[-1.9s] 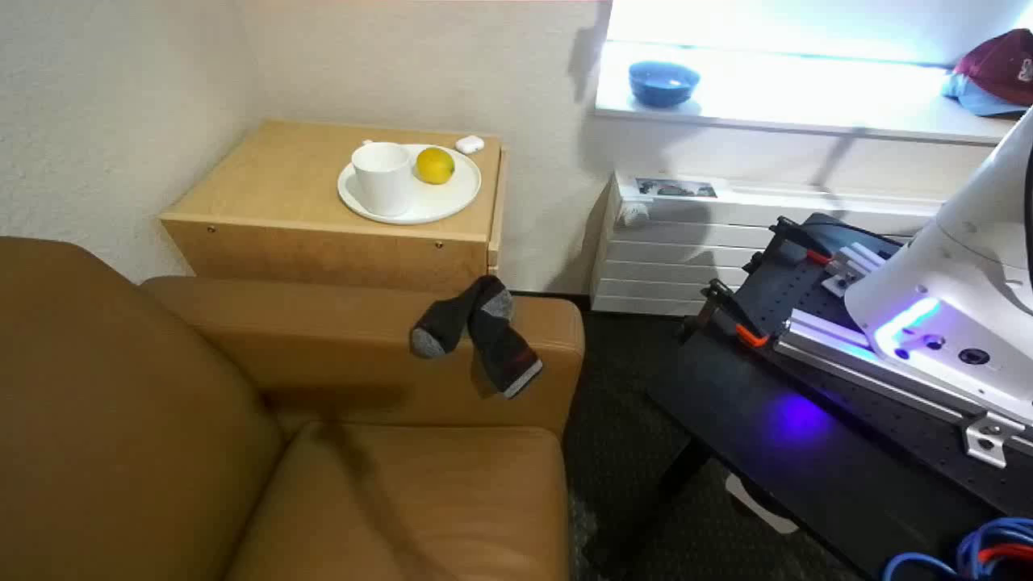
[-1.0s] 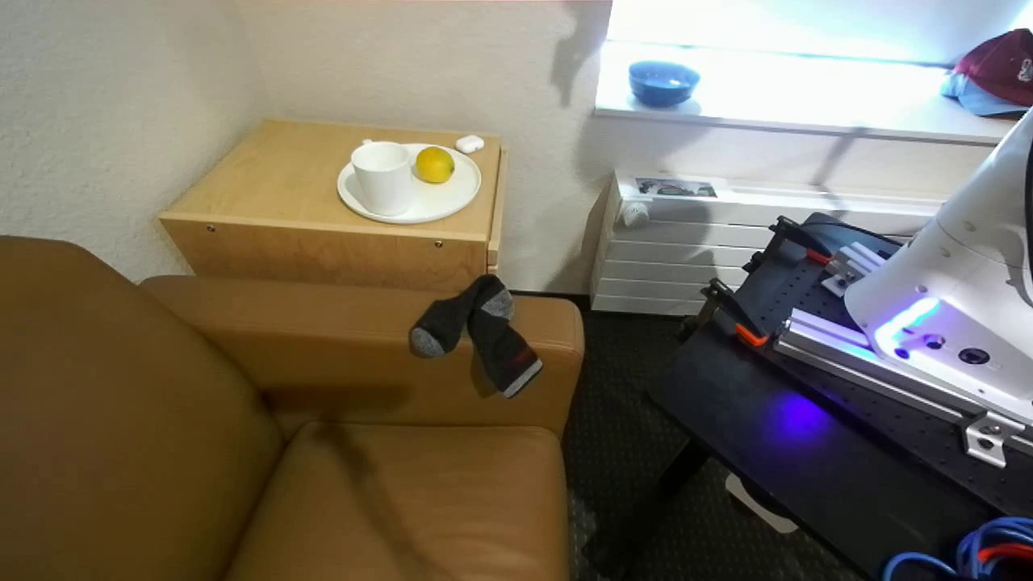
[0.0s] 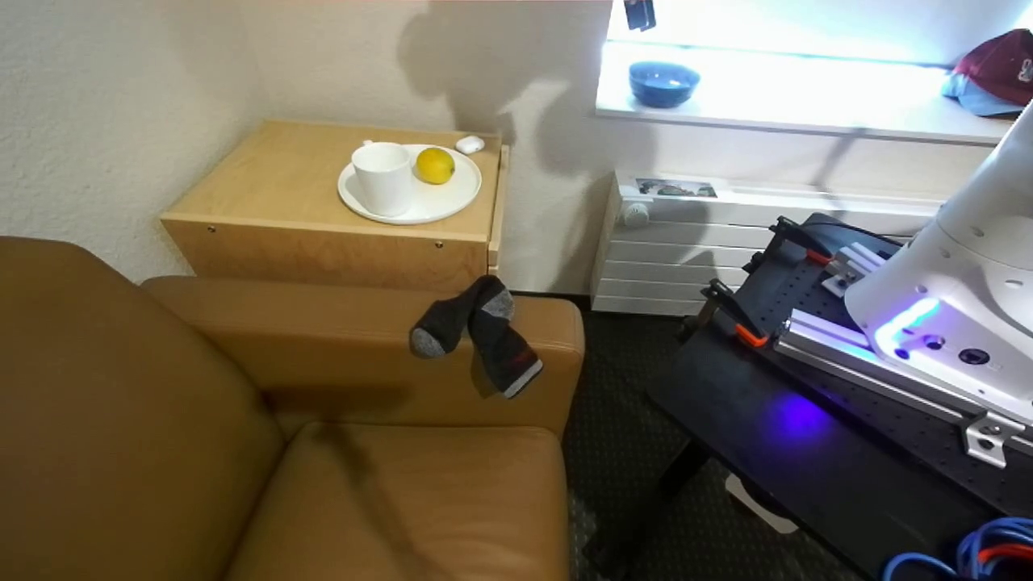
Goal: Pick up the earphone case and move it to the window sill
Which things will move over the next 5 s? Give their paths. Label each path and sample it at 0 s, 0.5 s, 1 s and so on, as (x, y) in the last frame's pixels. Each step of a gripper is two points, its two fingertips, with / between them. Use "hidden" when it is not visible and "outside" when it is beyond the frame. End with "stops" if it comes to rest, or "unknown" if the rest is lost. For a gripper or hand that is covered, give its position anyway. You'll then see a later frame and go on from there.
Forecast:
gripper: (646, 30)/(640, 28) (608, 68)/(580, 67) (592, 79)/(550, 80) (581, 109)/(535, 113) (572, 119)/(525, 120) (546, 119)/(502, 111) (510, 129)/(472, 115) (502, 140)/(474, 120) (493, 146)/(471, 121) (489, 148)/(466, 123) (487, 148)/(463, 125)

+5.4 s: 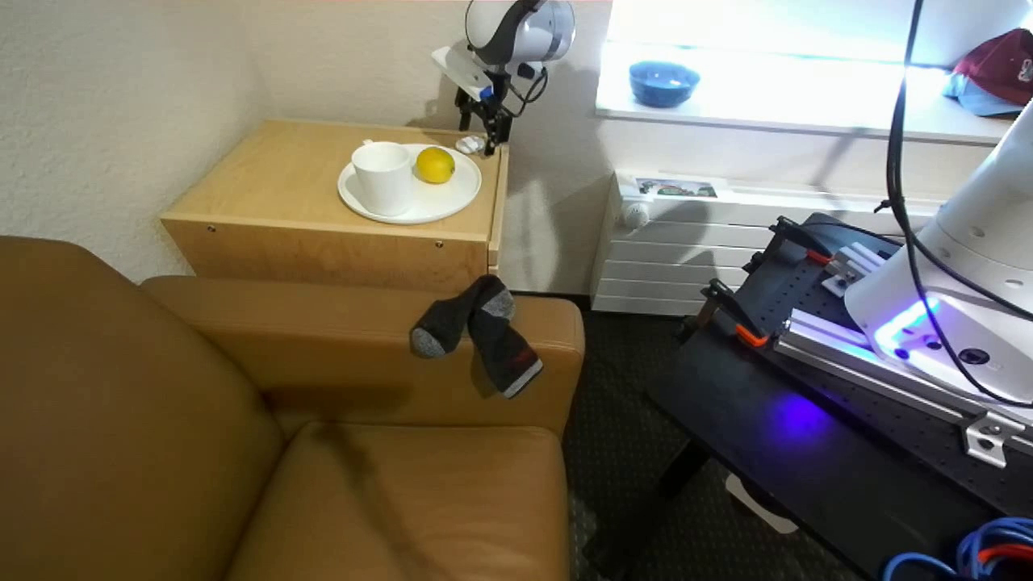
white earphone case: (470, 145) (470, 145) (471, 147) (479, 151) (492, 140) (529, 131) (592, 155) (616, 163) (670, 150) (715, 131) (749, 111)
gripper: (489, 154)/(464, 132) (488, 159)/(465, 137) (489, 160)/(469, 142) (488, 159)/(476, 151) (505, 147)/(492, 138) (541, 136)/(525, 129) (599, 162)/(589, 153) (630, 174)/(622, 164) (669, 163)/(666, 154) (758, 130)/(762, 121) (752, 118)/(760, 110)

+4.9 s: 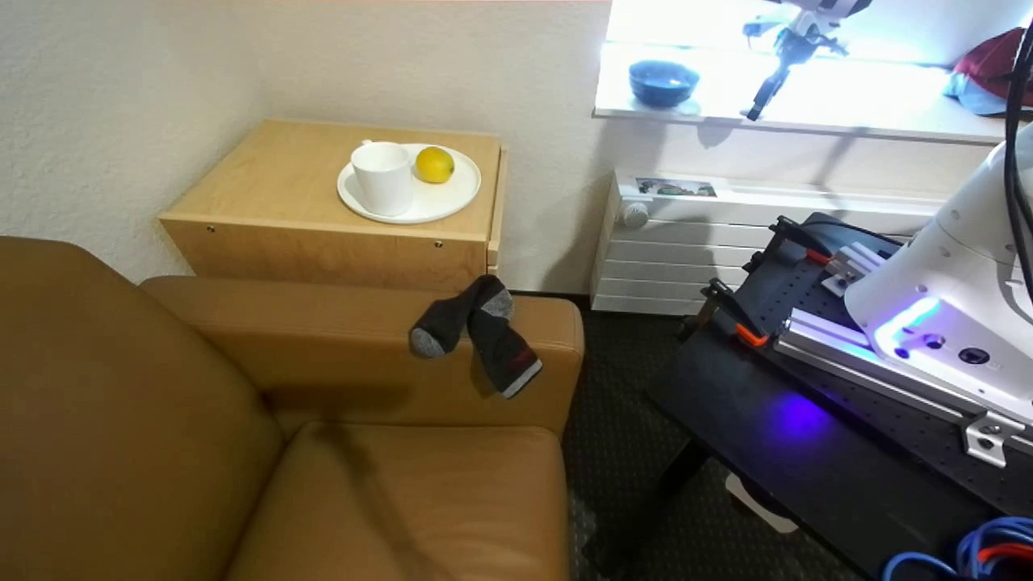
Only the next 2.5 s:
white earphone case: (747, 115) (759, 92) (720, 91) (712, 97) stops
gripper: (753, 119)/(760, 111) (756, 97)/(768, 95) (710, 97)/(723, 96) (704, 101)/(719, 97) (712, 101)/(739, 92) (761, 66)/(786, 58)

